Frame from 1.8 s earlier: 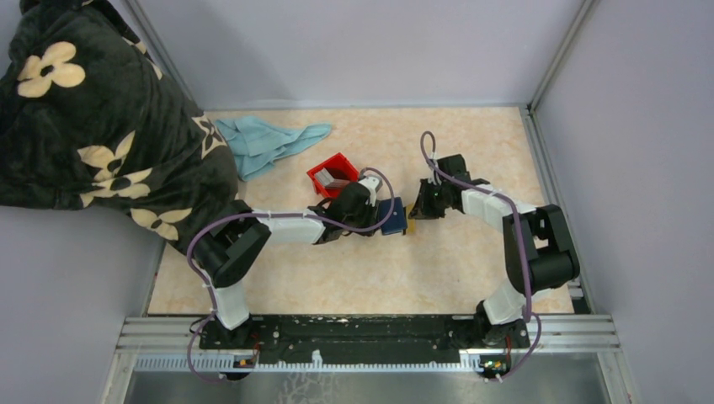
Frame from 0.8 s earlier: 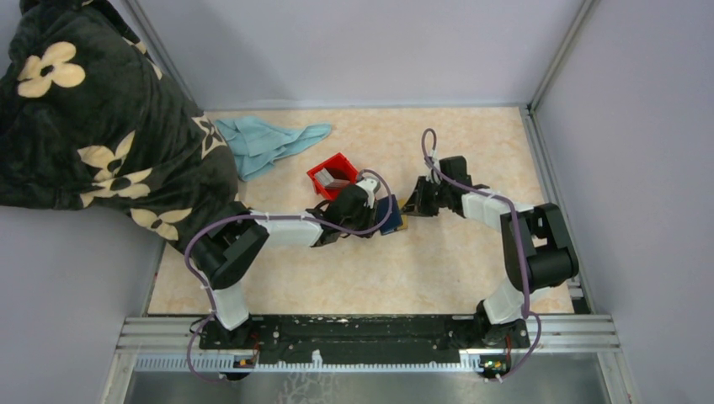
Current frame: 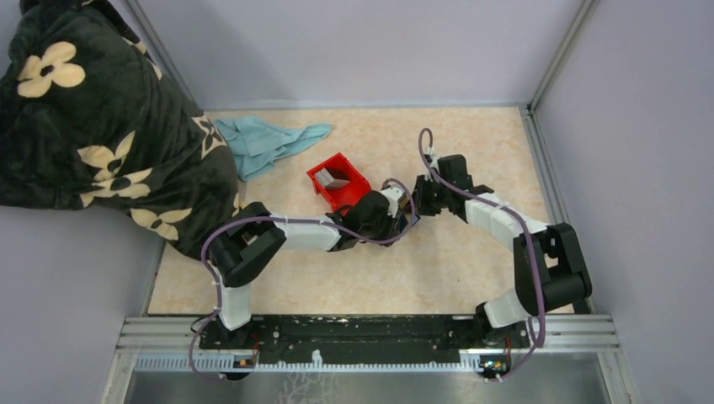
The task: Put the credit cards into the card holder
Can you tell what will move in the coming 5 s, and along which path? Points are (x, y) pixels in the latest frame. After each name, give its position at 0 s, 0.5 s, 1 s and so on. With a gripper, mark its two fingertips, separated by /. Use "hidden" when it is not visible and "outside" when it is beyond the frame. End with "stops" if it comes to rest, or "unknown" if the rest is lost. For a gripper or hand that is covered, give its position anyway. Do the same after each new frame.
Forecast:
blue card holder: (398, 224) (383, 231) (376, 233) (377, 233) (379, 233) (380, 232) (380, 232) (380, 232) (380, 233) (380, 234) (380, 240)
gold credit card: (406, 209) (391, 216) (386, 233) (386, 234) (387, 235) (387, 235) (386, 236) (386, 237) (386, 237) (387, 239) (386, 246)
robot's left gripper: (394, 234)/(400, 237) (386, 241)/(391, 244) (371, 252)/(377, 253) (347, 259)/(354, 260) (366, 217)/(375, 217) (371, 210)/(378, 211) stops
robot's right gripper: (402, 211)/(403, 211) (391, 220)/(391, 220) (380, 229)/(380, 229) (379, 230)/(379, 230) (379, 231)/(379, 231) (384, 230)/(384, 230) (383, 231)/(383, 231) (382, 232)/(382, 232) (384, 233)/(384, 232) (385, 233)/(385, 233) (382, 241)/(382, 240)

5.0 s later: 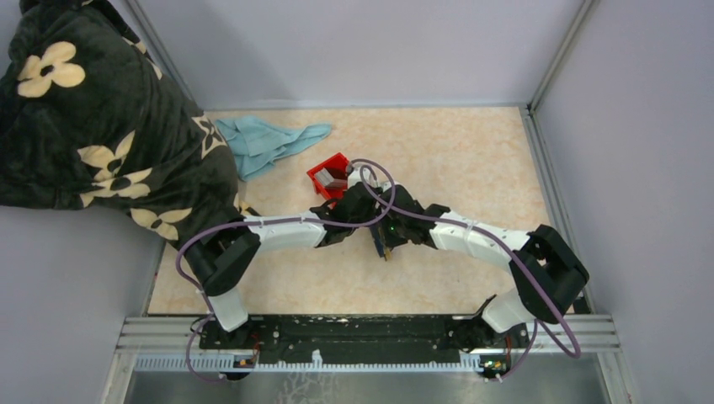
gold credit card: (386, 247) (386, 252) (386, 253) (388, 251) (391, 248) (398, 237) stops
robot's left gripper: (369, 210)/(375, 210) (373, 218)/(379, 218) (368, 232)/(373, 233) (369, 241)/(373, 242) (371, 247)/(375, 248) (371, 247)/(374, 248) (370, 243)/(373, 243) (362, 249)/(365, 249) (363, 258)/(367, 259) (366, 267)/(374, 267) (371, 279)/(373, 279)
robot's right gripper: (382, 241)/(382, 241) (381, 247)/(381, 247) (382, 248)/(382, 248) (383, 247)/(383, 247) (386, 241)/(386, 241) (396, 231)/(396, 231) (396, 228)/(397, 228) (390, 234)/(390, 234) stops

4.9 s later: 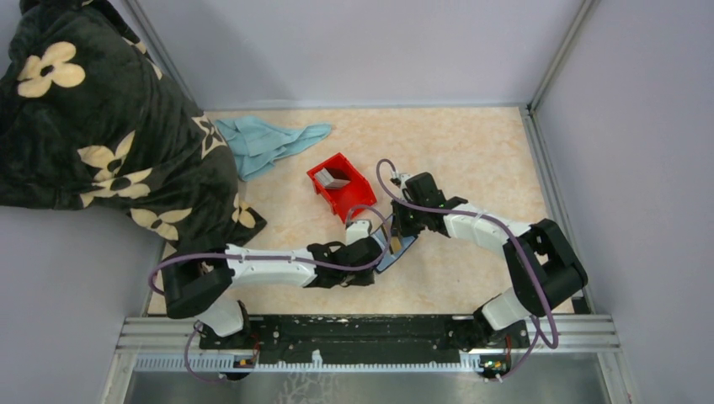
robot's left gripper: (371, 276)/(373, 276) (381, 284)/(385, 285) (381, 276)/(386, 276) (379, 270)/(384, 270) (368, 262)/(374, 261) (349, 263)/(355, 262) (351, 252)/(359, 252) (374, 238)/(379, 238) (374, 243)/(378, 243) stops

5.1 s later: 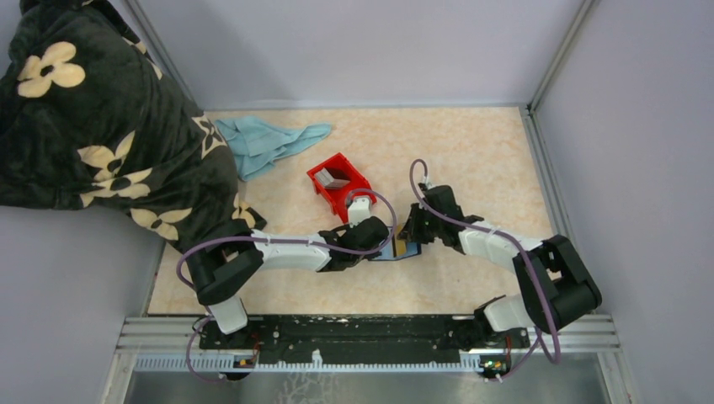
robot's left gripper: (372, 244)/(376, 244) (372, 245)/(376, 244) (372, 245)/(376, 245) (372, 245)/(376, 245) (372, 246)/(376, 246) (362, 252)/(368, 252) (362, 254)/(366, 254) (366, 255)/(370, 255) stops
robot's right gripper: (399, 236)/(399, 236) (399, 237)/(399, 237) (397, 238)/(398, 238) (393, 240)/(393, 240) (386, 241)/(394, 243) (390, 246)/(401, 247) (389, 246)/(400, 247) (386, 247)/(397, 248) (381, 248)/(395, 248) (375, 247)/(394, 248) (371, 247)/(392, 248)

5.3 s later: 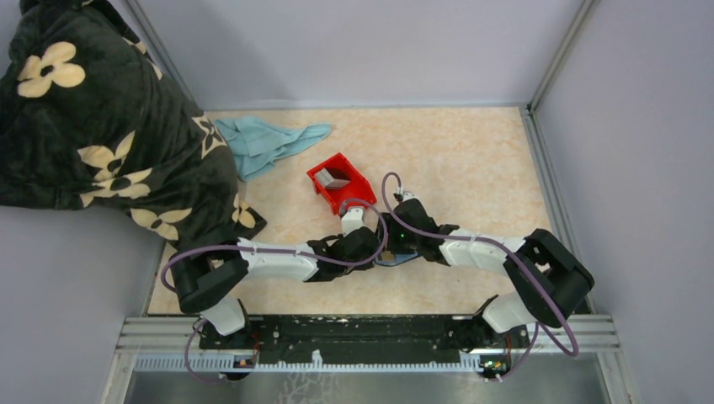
blue card holder: (397, 247) (394, 248) (389, 253) (395, 256) (393, 257) stops
gold credit card: (387, 247) (384, 248) (382, 254) (386, 256) (384, 257) (382, 258) (379, 259) hidden hidden hidden hidden
robot's left gripper: (369, 257)/(373, 257) (364, 261)/(368, 261) (342, 272)/(346, 272) (355, 257)/(359, 257) (348, 259)/(352, 259) (347, 258)/(351, 258) (346, 259)/(350, 259) (352, 259)/(356, 258) (353, 265)/(357, 264) (365, 280)/(368, 280) (376, 274)/(380, 273)
robot's right gripper: (370, 247)/(388, 247) (369, 248)/(385, 248) (365, 252)/(385, 252) (370, 256)/(390, 255) (370, 254)/(389, 252) (367, 260)/(385, 257) (362, 267)/(380, 263) (365, 270)/(374, 268) (368, 267)/(368, 267) (367, 259)/(367, 259) (370, 253)/(371, 253)

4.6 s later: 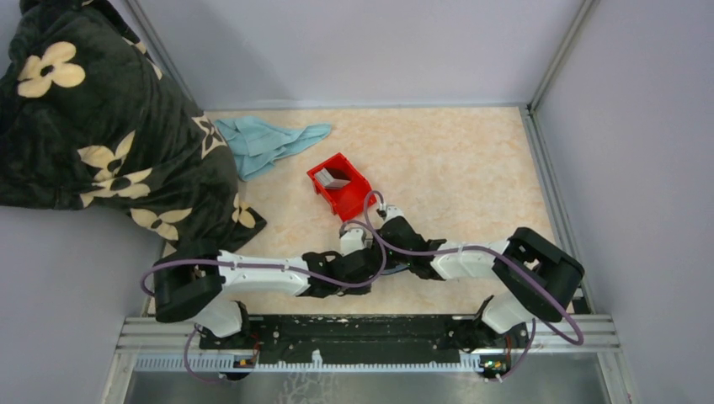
blue card holder: (386, 260) (390, 258) (395, 256) (399, 256) stops
robot's left gripper: (366, 283)/(370, 283) (378, 270)/(381, 269) (374, 266)/(380, 266) (365, 267)/(373, 266) (357, 264)/(366, 263) (350, 245)/(359, 244) (320, 196)/(329, 193) (309, 184)/(317, 181) (303, 194)/(311, 191) (304, 196)/(312, 192) (307, 200)/(315, 196)
robot's right gripper: (366, 259)/(367, 259) (372, 250)/(373, 250) (373, 246)/(377, 245) (369, 242)/(379, 239) (367, 236)/(380, 232) (362, 220)/(378, 216) (349, 177)/(366, 174) (331, 178)/(346, 174) (321, 173)/(336, 169) (323, 178)/(336, 174) (326, 176)/(332, 174)

